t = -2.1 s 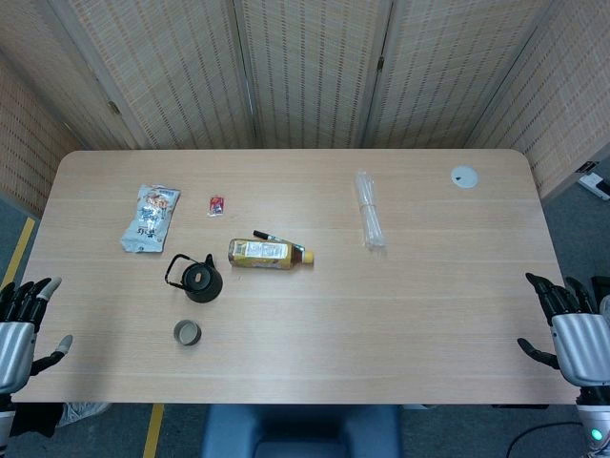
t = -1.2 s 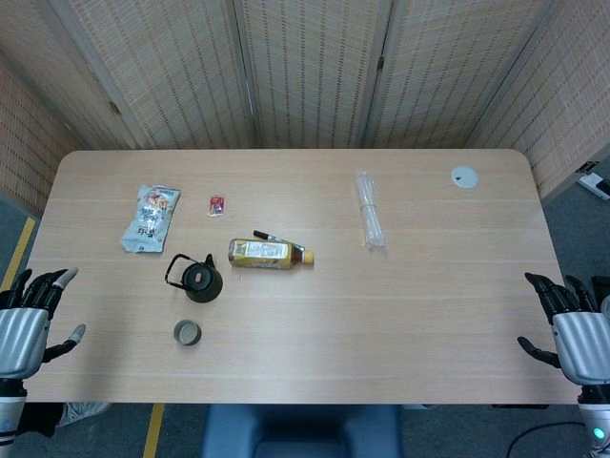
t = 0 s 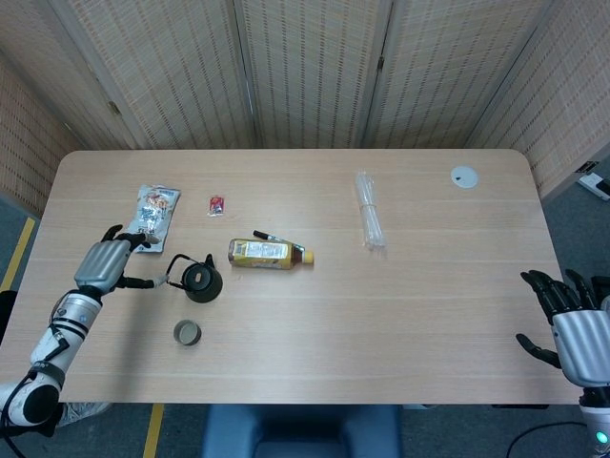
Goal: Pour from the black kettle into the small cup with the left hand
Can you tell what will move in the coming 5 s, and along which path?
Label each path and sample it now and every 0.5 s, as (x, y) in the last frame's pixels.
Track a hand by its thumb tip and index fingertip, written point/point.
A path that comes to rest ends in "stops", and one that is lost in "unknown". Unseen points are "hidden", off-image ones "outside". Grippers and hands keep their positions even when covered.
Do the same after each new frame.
black kettle: (199, 281) (199, 281) (199, 281) (201, 281) (208, 287) (213, 292) (217, 294) (217, 294) (217, 294) (217, 294) (211, 292)
left robot hand: (167, 277)/(158, 240) (178, 276)/(167, 250) (182, 281)/(169, 258) (191, 283)/(176, 260) (195, 281)/(182, 263) (207, 285)/(194, 266) (236, 296)/(227, 271) (250, 306)/(242, 267) (242, 302)/(250, 254) (242, 303)/(251, 252) (232, 303)/(238, 250)
right robot hand: (517, 335)/(521, 273) (520, 337)/(523, 278) (523, 337)/(527, 280) (526, 337)/(531, 280) (528, 337)/(534, 280) (531, 338)/(538, 281) (538, 340)/(546, 282) (541, 342)/(551, 284) stops

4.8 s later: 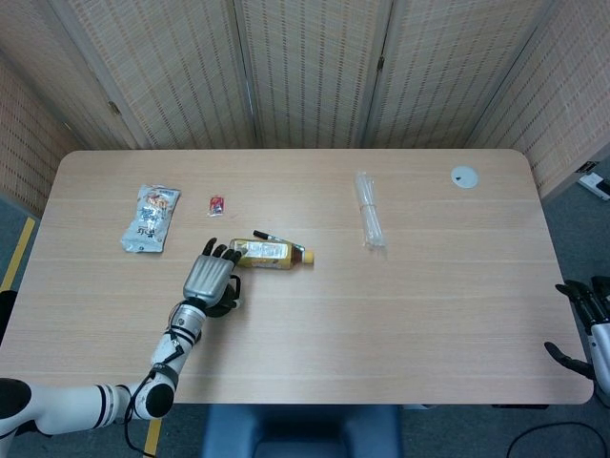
black kettle: (216, 294) (204, 290) (189, 281) (179, 269) (176, 266) stops
left robot hand: (239, 303)/(246, 249) (222, 303)/(227, 251) (194, 301)/(198, 246) (165, 293)/(169, 237) (144, 285)/(144, 228) (153, 293)/(158, 249) (168, 303)/(176, 264) (167, 308)/(175, 272) (163, 312)/(173, 276) (163, 313)/(169, 280) (164, 315)/(166, 283)
right robot hand: (545, 343)/(556, 285) (542, 343)/(552, 285) (542, 344)/(552, 286) (539, 344)/(548, 286) (535, 344)/(543, 286) (532, 341)/(539, 285) (535, 343)/(542, 286) stops

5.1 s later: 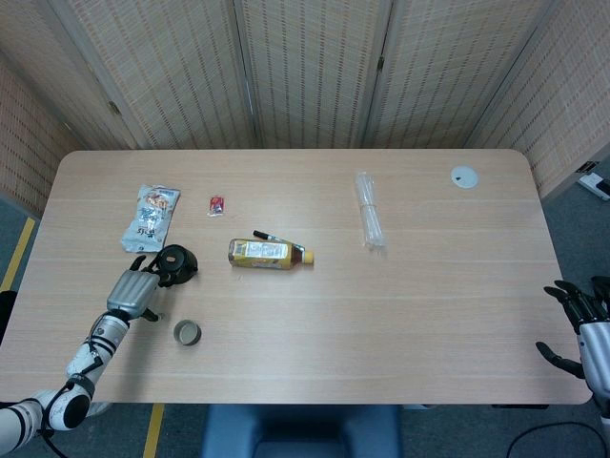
black kettle: (175, 265) (175, 268) (173, 271) (172, 276) (174, 279) (166, 273) (163, 280) (159, 290) (158, 304) (155, 312) (155, 316)
left robot hand: (164, 316)/(166, 283) (167, 315)/(167, 294) (170, 304)/(167, 282) (184, 293)/(169, 277) (191, 280)/(171, 273) (182, 266)/(158, 267) (177, 268)/(154, 275) (172, 278)/(150, 285) (170, 295)/(148, 301) (166, 302)/(145, 309) (168, 309)/(147, 314)

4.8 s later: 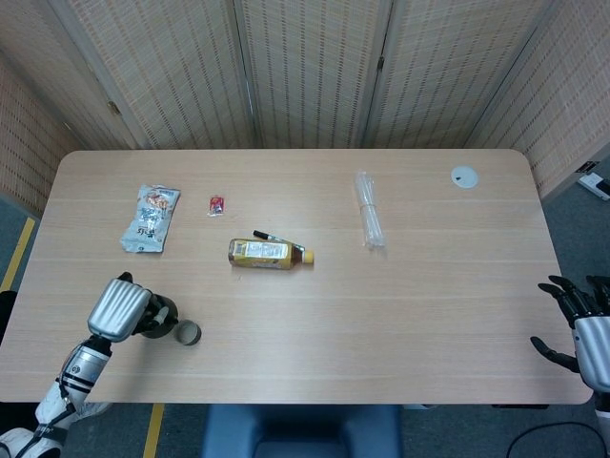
black kettle: (154, 316) (155, 316) (154, 315) (152, 315) (151, 313) (149, 311) (144, 308) (141, 308) (140, 307) (144, 311) (147, 310)
robot's left hand: (151, 309) (156, 314) (159, 316) (161, 319) (161, 320) (161, 320) (157, 317) stops

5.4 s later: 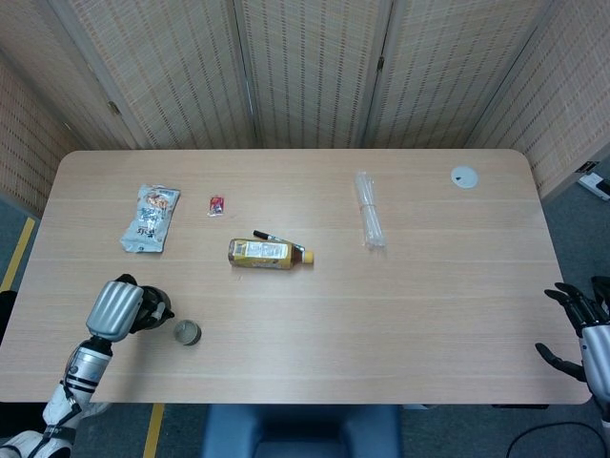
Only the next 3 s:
black kettle: (149, 307) (170, 292) (177, 282) (174, 278) (170, 280) stops
left robot hand: (162, 303)/(141, 307) (176, 281)/(155, 285) (185, 268)/(163, 273) (187, 264)/(164, 270) (190, 271)/(166, 269) (189, 273)/(171, 270) (154, 276)/(146, 264)

